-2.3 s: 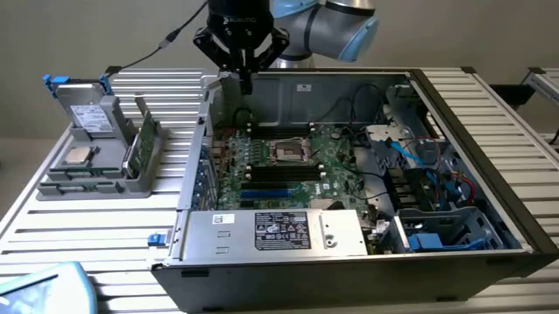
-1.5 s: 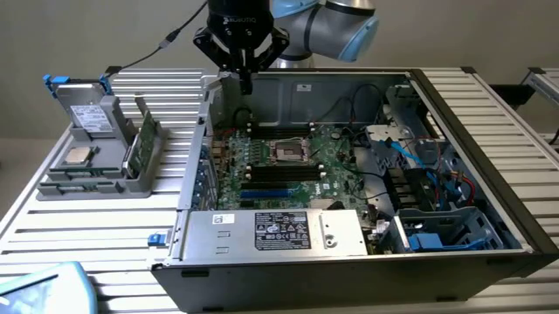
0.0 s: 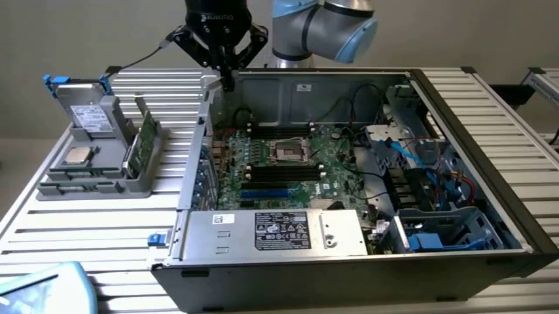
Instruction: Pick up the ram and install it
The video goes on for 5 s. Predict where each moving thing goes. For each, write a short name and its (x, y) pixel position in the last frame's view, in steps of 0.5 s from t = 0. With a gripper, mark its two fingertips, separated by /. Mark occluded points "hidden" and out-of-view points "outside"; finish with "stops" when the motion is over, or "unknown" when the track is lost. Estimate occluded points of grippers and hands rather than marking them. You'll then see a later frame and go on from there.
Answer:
gripper: (231, 88)/(231, 88) (219, 86)/(218, 86) (205, 85)/(205, 85) (191, 84)/(190, 84) (177, 84)/(176, 84) (162, 83)/(162, 83) (148, 83)/(148, 83) (134, 82)/(133, 82) (119, 83)/(119, 83) (105, 82)/(104, 82) (89, 82)/(89, 82)

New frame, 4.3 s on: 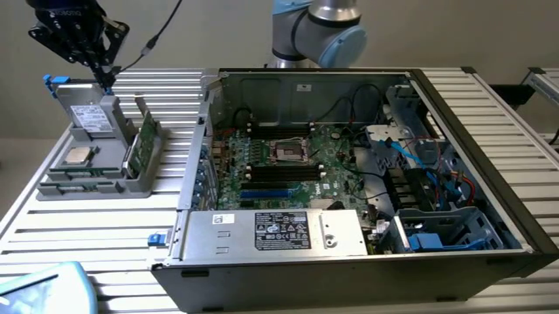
gripper: (111, 82)/(110, 82) (95, 82)/(95, 82) (80, 81)/(80, 81) (65, 81)/(65, 81) (52, 83)/(52, 83) (51, 83)/(51, 83) stops

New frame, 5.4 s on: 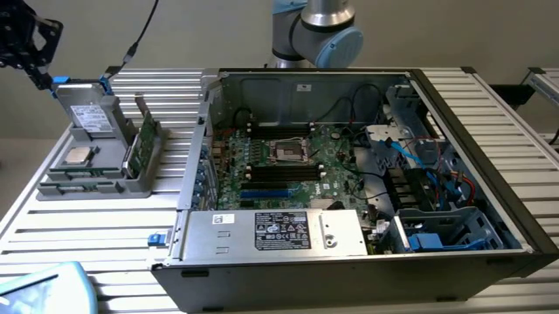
gripper: (46, 83)/(46, 83) (45, 83)/(45, 83) (44, 84)/(43, 84) (42, 84)/(42, 84) (41, 85)/(41, 85) (40, 85)/(40, 85) (39, 86)/(39, 86) (38, 86)/(37, 87) stops

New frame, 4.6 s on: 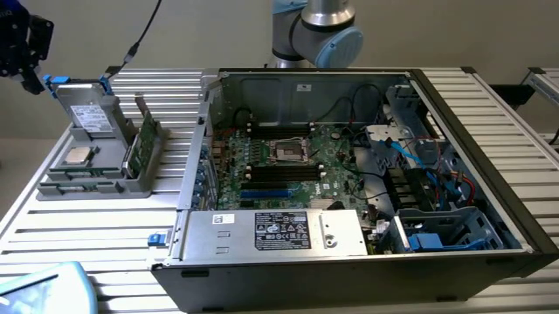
gripper: (36, 88)/(35, 88) (34, 89)/(34, 89) (33, 91)/(33, 91) (31, 92)/(31, 92) (32, 93)/(31, 93) (34, 94)/(34, 94) (37, 95)/(37, 95) (38, 95)/(37, 96) (40, 92)/(35, 99) (44, 93)/(35, 103) (47, 98)/(39, 108)

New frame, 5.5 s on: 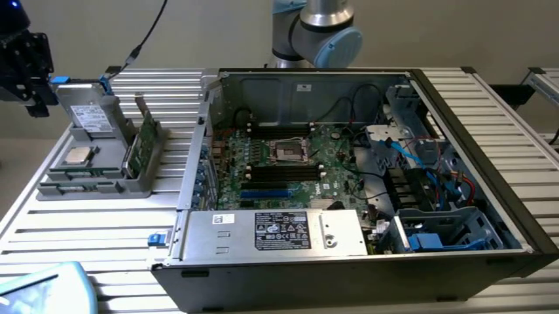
gripper: (50, 103)/(42, 114) (52, 109)/(45, 119) (55, 111)/(47, 122) (56, 117)/(49, 128) (55, 126)/(48, 137) (56, 135)/(49, 146) (58, 141)/(51, 152) (63, 147)/(57, 158) (66, 151)/(60, 163) (70, 155)/(64, 167) (73, 158)/(68, 170)

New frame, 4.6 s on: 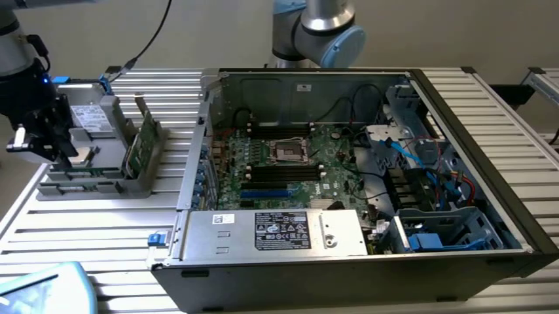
gripper: (70, 156)/(65, 167) (74, 159)/(68, 171) (76, 162)/(71, 174) (79, 165)/(74, 177) (82, 168)/(77, 179) (84, 170)/(79, 182) (86, 172)/(81, 184) (86, 171)/(81, 183) (86, 172)/(81, 184) (88, 175)/(82, 187) (88, 178)/(83, 189)

